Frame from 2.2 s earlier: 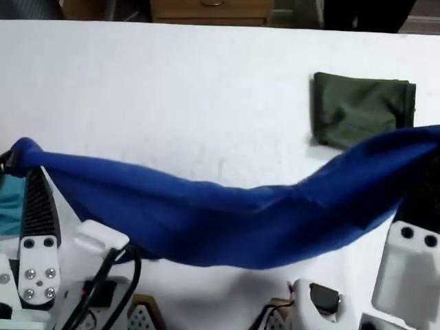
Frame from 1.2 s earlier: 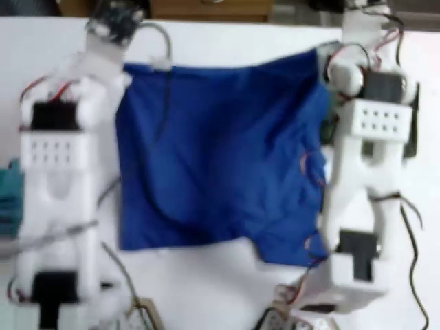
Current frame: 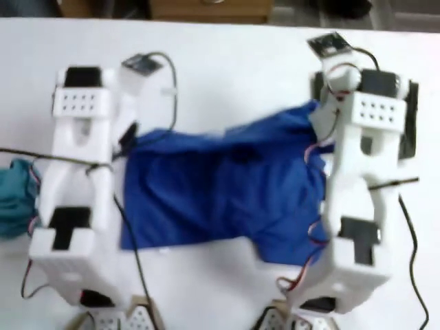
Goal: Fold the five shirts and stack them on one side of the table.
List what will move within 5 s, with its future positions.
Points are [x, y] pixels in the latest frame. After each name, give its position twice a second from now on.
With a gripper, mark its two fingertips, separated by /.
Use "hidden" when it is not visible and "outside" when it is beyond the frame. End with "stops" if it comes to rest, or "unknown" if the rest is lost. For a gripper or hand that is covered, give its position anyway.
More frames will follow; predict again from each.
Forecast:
blue T-shirt with white print: [227, 183] [234, 193] [232, 199] [231, 201] [230, 202] [227, 204] [222, 202] [214, 196] [208, 181] stops
left gripper: [128, 148]/[122, 147] [131, 190]/[124, 188] [127, 227]/[121, 224] [126, 243]/[120, 240] [124, 245]/[117, 241] [124, 224]/[110, 216] [126, 178]/[112, 173] [127, 167]/[115, 164] [125, 151]/[114, 148] [112, 140]/[102, 138] [105, 146]/[96, 145]
right gripper: [320, 131]/[326, 129] [326, 197]/[332, 194] [321, 233]/[327, 230] [321, 251]/[326, 247] [320, 251]/[328, 246] [318, 232]/[334, 222] [292, 194]/[307, 184] [280, 171]/[293, 165] [271, 147]/[283, 142] [265, 138]/[277, 132] [271, 147]/[283, 142]

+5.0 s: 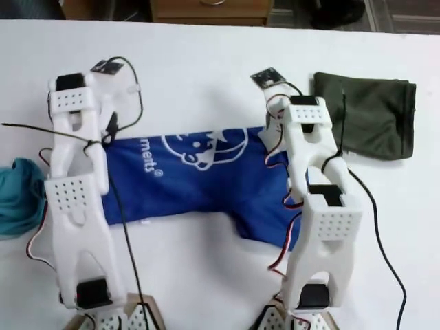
blue T-shirt with white print: [206, 179] [206, 179] [206, 179] [206, 179] [206, 179] [206, 179] [206, 178] [206, 177] [203, 174] [201, 171] [199, 169]
left gripper: [105, 146]/[96, 145] [102, 145]/[92, 143] [113, 170]/[102, 166] [122, 207]/[110, 202] [122, 212]/[110, 207] stops
right gripper: [271, 147]/[283, 142] [279, 140]/[291, 135] [279, 172]/[292, 165] [271, 218]/[284, 207] [267, 232]/[281, 217] [270, 248]/[282, 228] [274, 250]/[283, 233] [276, 234]/[281, 227] [271, 201]/[276, 195] [264, 162]/[270, 157] [267, 128]/[279, 121]

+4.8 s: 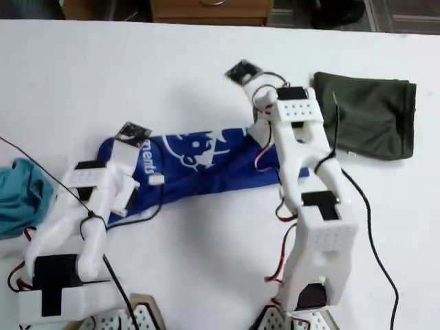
left gripper: [122, 214]/[110, 209] [122, 214]/[110, 209] [122, 214]/[110, 209] [122, 214]/[110, 209] [122, 214]/[110, 209] [122, 214]/[110, 209] [122, 214]/[110, 209] [122, 214]/[110, 209] [122, 214]/[110, 209] [122, 214]/[110, 209] [97, 190]/[82, 189]
right gripper: [260, 140]/[267, 135] [267, 131]/[281, 122] [210, 146]/[223, 136] [201, 175]/[214, 165] [216, 170]/[229, 160] [231, 165]/[245, 155] [246, 159]/[260, 150] [252, 164]/[264, 157] [260, 152]/[272, 146] [269, 144]/[280, 139] [285, 139]/[297, 133]

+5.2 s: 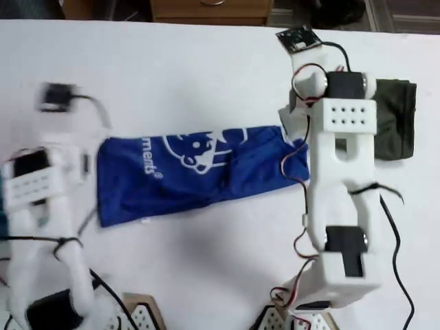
blue T-shirt with white print: [197, 172] [197, 172] [197, 172] [192, 173] [184, 175] [184, 173] [210, 172] [230, 168] [235, 167] stops
left gripper: [84, 177]/[67, 179] [98, 182]/[73, 184] [112, 188]/[86, 192] [106, 191]/[88, 193] [94, 192]/[86, 193] [95, 169]/[89, 168] [170, 157]/[164, 153] [238, 156]/[233, 151] [257, 161]/[250, 152] [256, 165]/[246, 152] [248, 166]/[237, 152]
right gripper: [292, 135]/[305, 129] [309, 145]/[322, 140] [307, 181]/[320, 175] [314, 202]/[326, 197] [323, 218]/[335, 214] [327, 242]/[338, 241] [328, 247]/[338, 247] [328, 247]/[338, 247] [328, 247]/[338, 247] [328, 247]/[338, 247] [332, 247]/[342, 247]

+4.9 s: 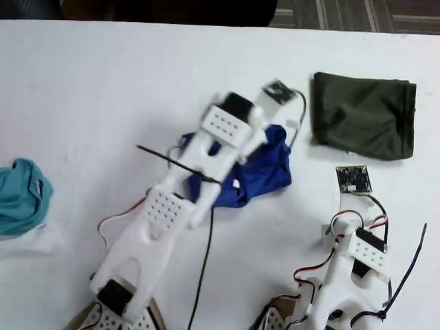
blue T-shirt with white print: [236, 167] [238, 166] [240, 167] [242, 169] stops
left gripper: [243, 164]/[232, 150] [267, 175]/[258, 161] [249, 184]/[238, 171] [263, 195]/[254, 182] [269, 184]/[259, 171] [269, 166]/[259, 154] [268, 156]/[258, 146] [265, 151]/[257, 143] [224, 137]/[215, 132] [205, 139]/[197, 135] [201, 143]/[193, 139]
right gripper: [328, 247]/[338, 247] [349, 247]/[358, 250] [352, 246]/[361, 250] [352, 246]/[361, 250] [352, 246]/[361, 250] [352, 246]/[361, 250] [352, 246]/[361, 250] [352, 246]/[361, 250] [339, 207]/[349, 209] [301, 192]/[313, 191] [291, 197]/[303, 193]

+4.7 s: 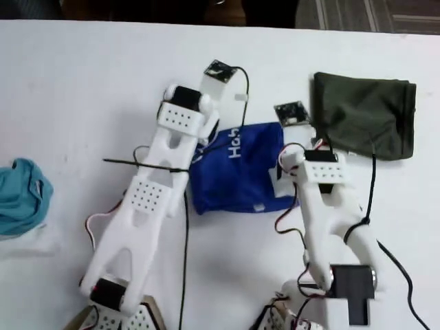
blue T-shirt with white print: [243, 169] [245, 172] [243, 168] [243, 168] [242, 169] [241, 169] [241, 169] [241, 169] [241, 169] [240, 171] [273, 128]
left gripper: [203, 145]/[195, 141] [200, 142]/[192, 138] [195, 137]/[186, 134] [193, 156]/[184, 151] [197, 192]/[189, 186] [197, 210]/[189, 203] [187, 199]/[179, 192] [132, 200]/[122, 197] [133, 212]/[124, 210] stops
right gripper: [279, 192]/[291, 190] [298, 199]/[310, 195] [300, 170]/[312, 168] [281, 148]/[292, 146] [272, 141]/[283, 140] [284, 134]/[296, 133] [281, 136]/[297, 135] [272, 168]/[298, 165] [269, 166]/[296, 164] [272, 170]/[279, 167] [304, 124]/[311, 122]

